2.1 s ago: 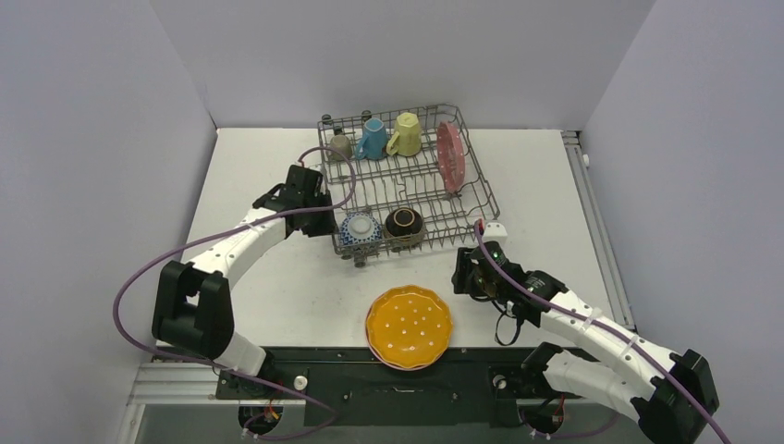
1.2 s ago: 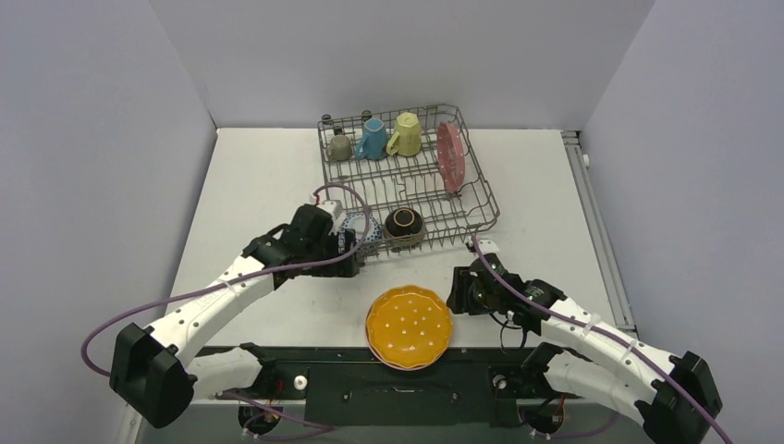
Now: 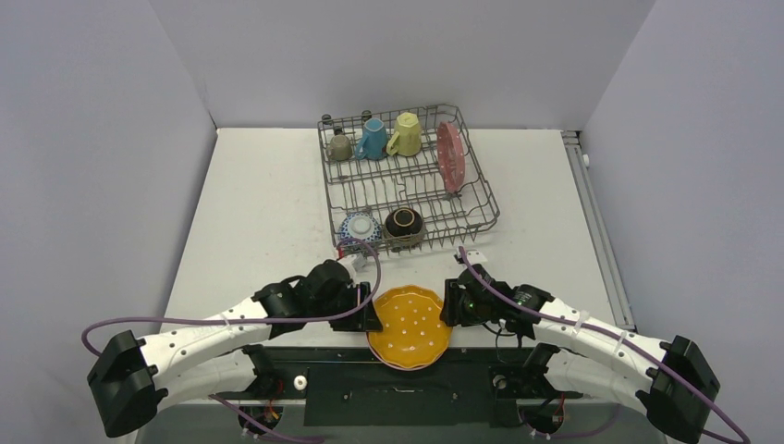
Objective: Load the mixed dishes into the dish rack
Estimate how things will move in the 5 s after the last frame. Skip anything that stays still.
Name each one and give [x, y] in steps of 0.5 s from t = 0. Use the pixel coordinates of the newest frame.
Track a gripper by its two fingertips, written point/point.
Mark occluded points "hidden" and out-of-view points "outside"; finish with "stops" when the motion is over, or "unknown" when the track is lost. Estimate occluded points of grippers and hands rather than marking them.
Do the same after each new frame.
orange polka-dot plate: [409, 326] [409, 326] [409, 326] [410, 326] [410, 325] [412, 324] [414, 324] [417, 325] [422, 325] stops
robot's left gripper: [369, 328]/[381, 328] [367, 332]/[379, 331] [369, 328]/[381, 328] [370, 329]/[382, 329] [373, 329]/[383, 329] [375, 329]/[386, 329] [377, 329]/[387, 330] [381, 331]/[391, 332] [388, 332]/[394, 333] stops

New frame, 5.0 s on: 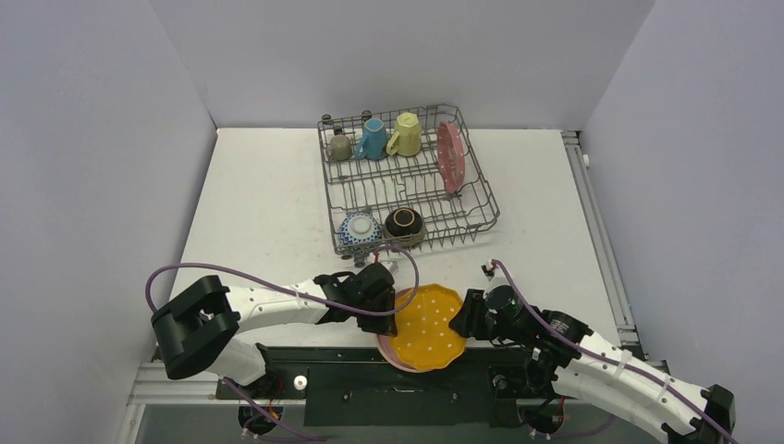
orange polka-dot plate: [428, 326] [428, 326] [428, 325] [430, 324] [431, 323] [432, 323] [434, 320] [443, 305] [450, 282] [451, 237] [444, 199]
robot's left gripper: [394, 333]/[397, 334] [393, 334]/[396, 334] [394, 334]/[397, 334] [398, 333]/[401, 333] [400, 332]/[404, 333] [400, 333]/[404, 333] [401, 333]/[404, 333] [395, 324]/[410, 327] [390, 303]/[413, 309] [362, 272]/[393, 283] [335, 263]/[367, 272]
robot's right gripper: [450, 324]/[459, 325] [447, 322]/[454, 323] [449, 321]/[456, 322] [453, 318]/[458, 319] [454, 315]/[459, 315] [444, 316]/[450, 317] [445, 316]/[449, 317] [457, 303]/[462, 302] [462, 277]/[468, 276] [464, 232]/[470, 232] [459, 184]/[465, 183]

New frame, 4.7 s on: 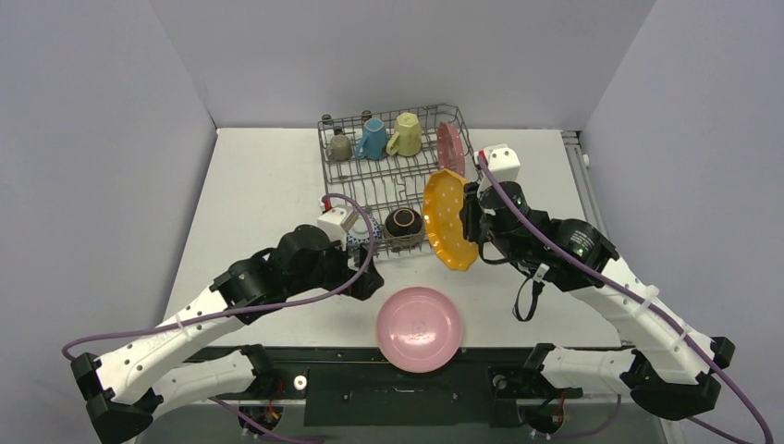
orange polka-dot plate: [451, 220] [440, 185] [436, 170] [437, 165] [437, 161] stops
robot's left gripper: [350, 268]/[382, 279] [329, 260]/[362, 270] [316, 259]/[349, 269] [305, 255]/[339, 262] [300, 250]/[334, 254] [297, 250]/[331, 252] [296, 250]/[329, 251] stops
robot's right gripper: [464, 212]/[470, 211] [452, 171]/[458, 170] [438, 157]/[444, 156] [432, 151]/[437, 150] [436, 147]/[441, 146] [437, 143]/[442, 142] [435, 142]/[439, 141] [433, 147]/[437, 146] [435, 146]/[439, 145] [433, 148]/[438, 148] [431, 144]/[442, 143]

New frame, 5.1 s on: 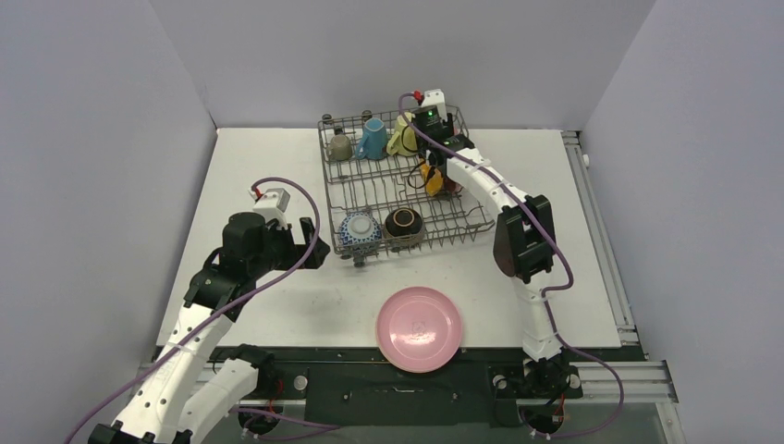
robot's left gripper: [295, 247]/[328, 247] [294, 246]/[326, 246] [295, 248]/[327, 247] [304, 251]/[335, 253] [333, 277]/[365, 285] [355, 308]/[378, 314] [370, 322]/[377, 324] [371, 329]/[374, 330] stops
robot's right gripper: [431, 144]/[443, 143] [430, 128]/[446, 127] [439, 126]/[457, 126] [463, 170]/[480, 172] [470, 223]/[486, 224] [459, 283]/[472, 283] [460, 302]/[470, 302] [455, 304]/[465, 304] [457, 308]/[467, 308] [459, 311]/[465, 311] [460, 313]/[460, 313]

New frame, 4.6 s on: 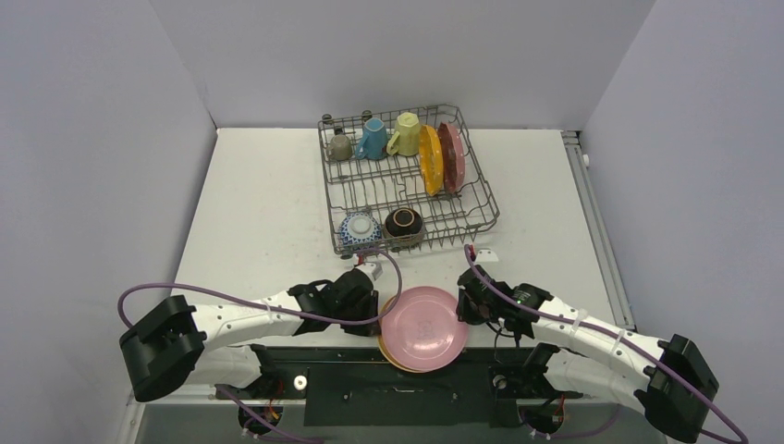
plain pink plate: [425, 329] [429, 319] [432, 309] [434, 300] [427, 297] [420, 295] [419, 295] [420, 299] [420, 303] [425, 303] [436, 295]
robot's left gripper: [377, 331]/[379, 332] [377, 331]/[380, 331] [369, 319]/[386, 323] [373, 311]/[394, 315] [373, 302]/[394, 303] [385, 307]/[391, 307] [386, 304]/[386, 304] [388, 305]/[388, 305] [389, 307]/[389, 307] [389, 307]/[389, 307] [383, 306]/[394, 308]
robot's right gripper: [459, 311]/[463, 311] [462, 312]/[462, 312] [475, 298]/[475, 298] [476, 288]/[476, 288] [466, 285]/[466, 285] [459, 283]/[459, 283] [458, 283]/[460, 283] [451, 281]/[464, 280] [444, 291]/[452, 289] [445, 295]/[448, 294] [461, 289]/[463, 288]

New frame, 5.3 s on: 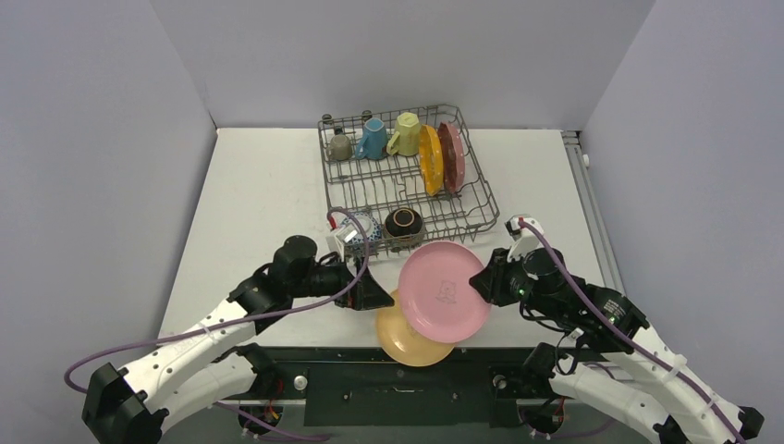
orange polka-dot plate: [431, 159] [431, 159] [431, 159] [431, 159] [431, 159] [432, 158] [435, 156] [441, 155] [448, 153] stops
plain pink plate: [443, 291] [450, 267] [455, 241] [454, 232] [453, 227] [458, 216] [454, 201] [449, 190] [442, 183] [430, 178] hidden
wire dish rack: [405, 182] [405, 182] [405, 182] [405, 182] [405, 182] [407, 182] [411, 182] [418, 185] [424, 186] stops
grey mug: [339, 147] [339, 147] [339, 147] [339, 147] [339, 147] [339, 149] [341, 153] [345, 158] [349, 163] stops
dark pink dotted plate: [451, 157] [451, 157] [451, 157] [451, 157] [451, 157] [451, 154] [455, 152] [462, 149] stops
blue and white patterned bowl: [360, 231] [360, 231] [360, 231] [360, 231] [360, 231] [365, 232] [374, 235] [386, 241] [397, 245] stops
black bowl: [404, 226] [404, 226] [404, 226] [404, 226] [404, 226] [407, 227] [415, 228] [427, 230] [439, 231] stops
robot's left gripper: [376, 296]/[394, 300] [348, 266]/[372, 270] [330, 252]/[361, 251] [329, 248]/[360, 243] [333, 241]/[364, 234] [338, 241]/[368, 234] [349, 245]/[380, 241] [370, 255]/[402, 254] [380, 258]/[411, 260] [367, 244]/[399, 251] [351, 249]/[380, 265]
robot's right gripper: [470, 279]/[472, 279] [480, 250]/[482, 249] [484, 229]/[487, 228] [478, 223]/[481, 223] [478, 218]/[480, 218] [487, 207]/[490, 207] [482, 194]/[485, 193] [476, 181]/[479, 181] [466, 173]/[469, 173] [452, 161]/[455, 161] [439, 153]/[441, 152]

